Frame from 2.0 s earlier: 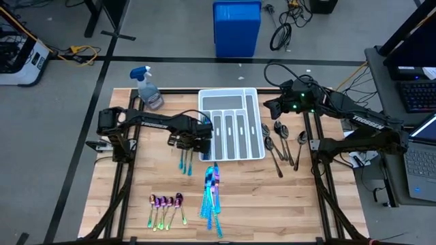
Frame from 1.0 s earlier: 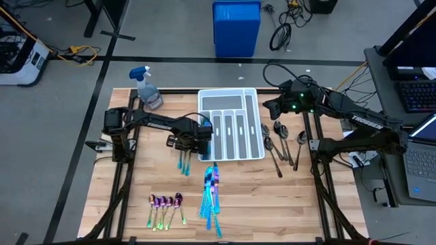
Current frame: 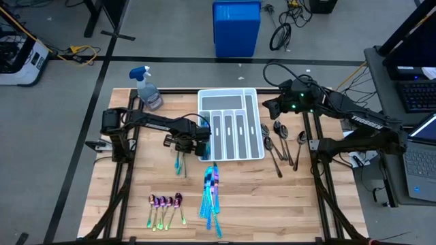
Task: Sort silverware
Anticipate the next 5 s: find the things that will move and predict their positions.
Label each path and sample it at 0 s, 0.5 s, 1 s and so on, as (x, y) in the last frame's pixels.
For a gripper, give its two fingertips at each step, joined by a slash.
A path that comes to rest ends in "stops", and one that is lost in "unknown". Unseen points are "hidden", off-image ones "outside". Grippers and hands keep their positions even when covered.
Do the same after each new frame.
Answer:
iridescent fork: (184, 157) (191, 149) (199, 138) (205, 133) (208, 134) (213, 137) stops
iridescent fork: (183, 154) (189, 148) (196, 138) (201, 132) (205, 132) (208, 134) (211, 136) stops
robot's left gripper: (184, 151)/(185, 151) (189, 145)/(189, 145) (198, 132)/(198, 132) (201, 125)/(202, 125) (206, 126)/(206, 126) (205, 124)/(209, 124) (208, 134)/(212, 134) (209, 134)/(213, 134) (210, 136)/(214, 136) (215, 134)/(216, 134) (211, 132)/(211, 132)

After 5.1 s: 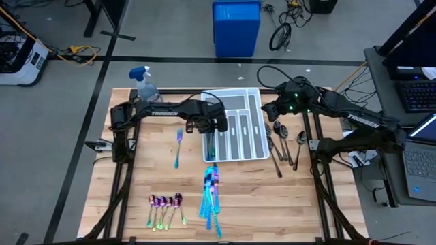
iridescent fork: (213, 139) (212, 139) (212, 139) (208, 140) (203, 139) stops
iridescent fork: (211, 139) (211, 139) (211, 139) (207, 140) (201, 139) stops
iridescent fork: (178, 148) (178, 148) (178, 148) (178, 148) (178, 148) (178, 148) (178, 148) (178, 148) (178, 147) (182, 143) (194, 138)
white cutlery tray: (234, 125) (234, 125) (234, 125) (232, 125) (226, 126) stops
robot's left gripper: (211, 131)/(211, 131) (207, 130)/(210, 130) (203, 132)/(208, 132) (201, 124)/(206, 125) (196, 121)/(200, 122) (187, 125)/(192, 127) (177, 139)/(181, 140) (176, 145)/(180, 146) (178, 145)/(178, 145) (184, 137)/(184, 137) (198, 129)/(198, 129)
robot's right gripper: (262, 108)/(264, 106) (267, 111)/(270, 109) (269, 110)/(270, 110) (263, 117)/(263, 117) (261, 120)/(261, 120) (257, 123)/(257, 123) (264, 117)/(264, 117) (266, 116)/(268, 115) (263, 113)/(266, 112) (268, 118)/(271, 118) (274, 128)/(278, 127)

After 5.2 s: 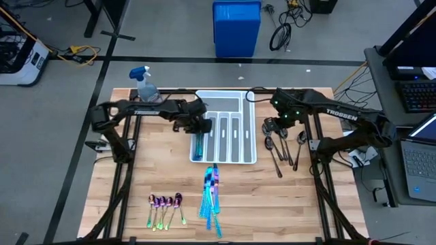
large dark spoon: (273, 156) (273, 156) (273, 156) (273, 156) (273, 156) (273, 154) (274, 151) (275, 150) (273, 147) (266, 141) (243, 136)
robot's left gripper: (200, 133)/(200, 133) (200, 133)/(204, 133) (202, 122)/(205, 122) stops
robot's right gripper: (274, 130)/(278, 129) (273, 136)/(280, 134) (271, 145)/(279, 141) (270, 150)/(277, 143) (271, 152)/(277, 147) (273, 149)/(275, 148) (269, 147)/(269, 147) (269, 146)/(269, 146) (273, 144)/(273, 144) (262, 136)/(262, 136) (239, 128)/(239, 128)

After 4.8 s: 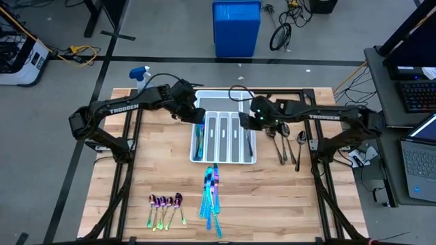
large dark spoon: (247, 135) (237, 137) (234, 137) (230, 134) (231, 135) (232, 136) stops
robot's right gripper: (245, 128)/(245, 128) (235, 130)/(235, 130) (232, 130)/(232, 130) (229, 127)/(229, 128) (229, 128)/(229, 128) (230, 129)/(230, 129) (235, 129)/(235, 129) (237, 129)/(237, 129) (236, 129)/(238, 130) (253, 132)/(255, 132) (270, 137)/(278, 136)

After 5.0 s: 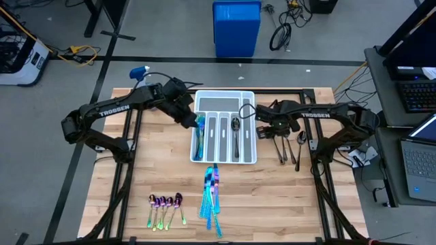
large dark spoon: (275, 145) (274, 145) (272, 144) (251, 133) (236, 131) (229, 124) (223, 117) (219, 109) (225, 99) (228, 95) (228, 94)
robot's left gripper: (196, 125)/(198, 126) (197, 123)/(199, 124) (200, 120)/(202, 121) (201, 119)/(203, 120) (202, 118)/(204, 119) (202, 120)/(204, 121) (203, 120)/(205, 121) (208, 115)/(207, 115) (209, 109)/(207, 108) (219, 114)/(217, 113) (222, 115)/(220, 114)
robot's right gripper: (270, 137)/(278, 136) (272, 140)/(278, 139) (270, 141)/(270, 141) (249, 127)/(249, 127) (233, 126)/(233, 126) (228, 128)/(228, 128) (220, 124)/(220, 124) (213, 105)/(213, 105) (227, 89)/(227, 89) stops

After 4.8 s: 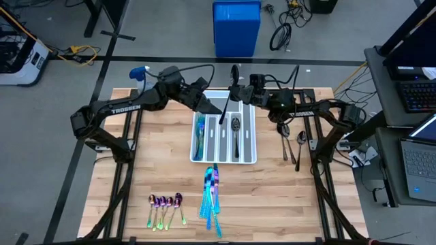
large dark spoon: (229, 93) (226, 95) (225, 93) (224, 89) (223, 85) (222, 82) (223, 79) (222, 100) (225, 120) (234, 130) (238, 133)
robot's left gripper: (221, 113)/(220, 112) (222, 116)/(221, 116) (224, 112)/(223, 112) (226, 105)/(226, 105) (224, 99)/(224, 99) (224, 100)/(224, 100) (222, 100)/(223, 98) (204, 82)/(202, 80) (199, 80)/(197, 79) (196, 82)/(192, 81) (195, 82)/(192, 81)
robot's right gripper: (229, 86)/(229, 86) (226, 87)/(226, 87) (225, 87)/(225, 87) (224, 88)/(222, 89) (223, 89)/(220, 90) (220, 91)/(220, 91) (222, 85)/(222, 85) (219, 107)/(219, 107) (221, 128)/(221, 128) (235, 134)/(235, 134) (239, 136)/(239, 136)

